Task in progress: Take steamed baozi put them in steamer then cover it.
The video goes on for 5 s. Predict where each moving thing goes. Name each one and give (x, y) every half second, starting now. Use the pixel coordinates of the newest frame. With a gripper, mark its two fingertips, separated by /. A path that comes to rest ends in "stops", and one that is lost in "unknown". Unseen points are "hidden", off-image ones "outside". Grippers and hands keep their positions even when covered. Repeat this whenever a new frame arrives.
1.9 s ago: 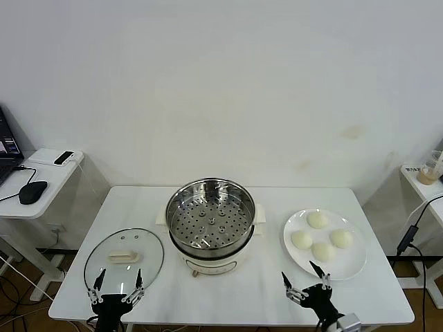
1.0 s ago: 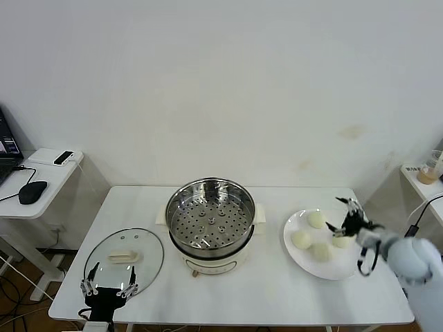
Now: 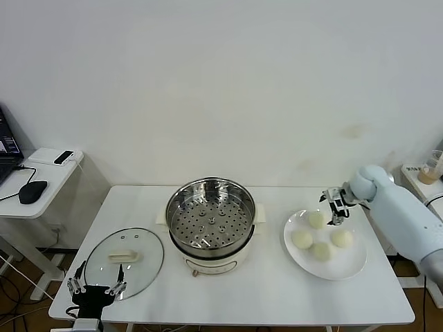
white baozi: (318, 220) (318, 220) (317, 219) (320, 211) (306, 187) (262, 171) (218, 182) (208, 195) stops
robot's left gripper: (85, 262)/(120, 265) (83, 262)/(119, 265) (83, 261)/(119, 264) (84, 259)/(119, 262) (84, 258)/(120, 261) (84, 256)/(119, 260) (77, 257)/(113, 260) (70, 255)/(108, 258) (69, 253)/(107, 256) (71, 250)/(108, 253) (75, 246)/(112, 250)
robot's right gripper: (323, 204)/(329, 226) (321, 210)/(327, 231) (320, 213)/(324, 228) (324, 208)/(328, 222) (309, 177)/(313, 192) (257, 156)/(264, 171) (213, 176)/(224, 189) (203, 190)/(217, 198) (202, 189)/(222, 199) (207, 172)/(227, 189) (269, 164)/(281, 188)

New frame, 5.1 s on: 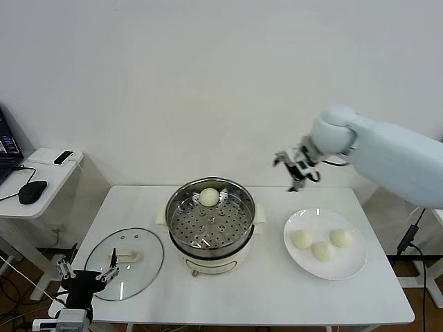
white baozi: (302, 239) (302, 239) (302, 239) (301, 239) (299, 231) (295, 209) (273, 186) (225, 184) (193, 207) (188, 217) (189, 217)
robot's left gripper: (75, 245)/(113, 249) (74, 246)/(111, 250) (70, 248)/(107, 252) (69, 249)/(106, 252) (70, 249)/(107, 252) (72, 248)/(109, 252) (75, 245)/(112, 249) (70, 244)/(107, 248) (65, 242)/(104, 245) stops
robot's right gripper: (283, 170)/(294, 194) (315, 208)/(323, 232) (308, 225)/(316, 249) (302, 227)/(309, 249) (301, 231)/(306, 248) (302, 213)/(307, 230) (274, 169)/(279, 188) (216, 175)/(219, 195) (194, 204)/(196, 223) (192, 208)/(193, 227) (192, 200)/(194, 224)

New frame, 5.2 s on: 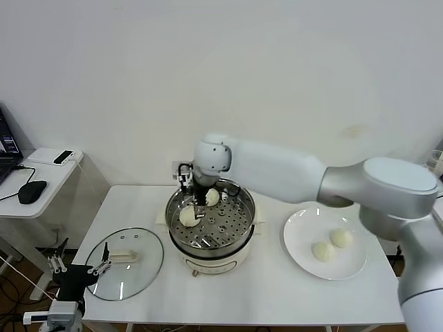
white baozi: (323, 251) (323, 251) (323, 251) (323, 251) (323, 251) (323, 251) (312, 226) (302, 201) (285, 184) (244, 202) (210, 220)
robot's left gripper: (67, 239)/(105, 243) (69, 238)/(107, 242) (80, 240)/(115, 245) (81, 243)/(117, 248) (78, 246)/(114, 250) (78, 246)/(114, 251) (77, 246)/(113, 251) (77, 245)/(113, 249) (72, 245)/(108, 249) (62, 246)/(99, 249) (55, 246)/(94, 248)
robot's right gripper: (195, 193)/(198, 217) (247, 180)/(256, 205) (318, 210)/(326, 236) (342, 239)/(352, 265) (328, 239)/(335, 263) (322, 240)/(328, 262) (323, 241)/(328, 258) (323, 211)/(328, 229) (274, 167)/(280, 185) (216, 187)/(226, 204) (203, 216)/(218, 229)

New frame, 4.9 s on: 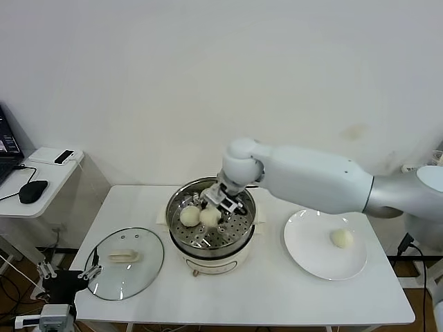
white baozi: (210, 216) (207, 234) stops
white baozi: (341, 238) (341, 238) (341, 238) (341, 238) (341, 238) (341, 238) (341, 238) (341, 234) (342, 229) (310, 197) (254, 185)
robot's left gripper: (56, 246)/(95, 248) (54, 247)/(93, 248) (53, 246)/(92, 248) (57, 243)/(95, 245) (63, 241)/(101, 244) (62, 243)/(100, 246) (59, 244)/(97, 247) (59, 244)/(97, 247) (59, 244)/(97, 247) (59, 242)/(97, 245) (56, 241)/(94, 244)
robot's right gripper: (204, 211)/(219, 225) (199, 228)/(217, 239) (198, 217)/(221, 232) (241, 179)/(255, 203) (315, 192)/(322, 217) (345, 218)/(352, 242) (346, 225)/(352, 249) (342, 229)/(346, 249) (343, 225)/(346, 242) (312, 188)/(315, 206) (252, 177)/(255, 196)

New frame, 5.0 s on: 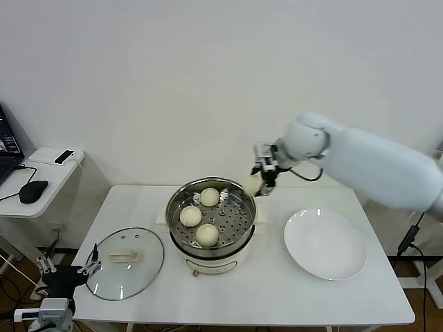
white baozi: (254, 185) (224, 201) (227, 208) stops
robot's left gripper: (56, 241)/(94, 244) (53, 241)/(91, 244) (51, 241)/(90, 243) (51, 241)/(90, 243) (56, 240)/(94, 243) (66, 238)/(103, 242) (70, 234)/(102, 245) (95, 249)/(105, 267) (110, 250)/(111, 268) (114, 239)/(114, 257) (119, 228)/(119, 245)
robot's right gripper: (252, 177)/(255, 196) (226, 191)/(227, 210) (229, 198)/(230, 217) (230, 194)/(230, 218) (230, 186)/(228, 212) (237, 164)/(222, 189) (309, 171)/(281, 182) (363, 214)/(332, 217) (372, 236)/(339, 238) (370, 246)/(338, 248) (368, 251)/(335, 252)

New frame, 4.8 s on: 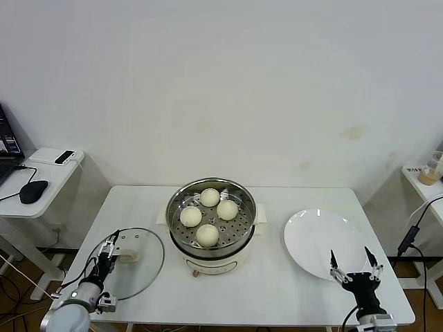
glass lid with cream handle: (124, 264) (125, 260) (122, 256) (108, 248) (96, 227) (125, 209) (172, 209) (199, 212) (209, 213) stops
robot's left gripper: (117, 233)/(118, 250) (121, 229)/(123, 243) (123, 234)/(123, 237) (109, 228)/(109, 230) (86, 202)/(87, 204) (113, 182)/(114, 184) (161, 181)/(162, 183) (193, 183)/(193, 185) (208, 185)/(208, 187) stops
robot's right gripper: (369, 249)/(336, 251) (365, 252)/(333, 254) (363, 251)/(331, 254) (359, 250)/(328, 254) (356, 252)/(324, 256) (351, 253)/(320, 259) (334, 251)/(306, 259) (325, 255)/(297, 264) (322, 258)/(295, 267) (319, 259)/(293, 269) (318, 260)/(292, 270)

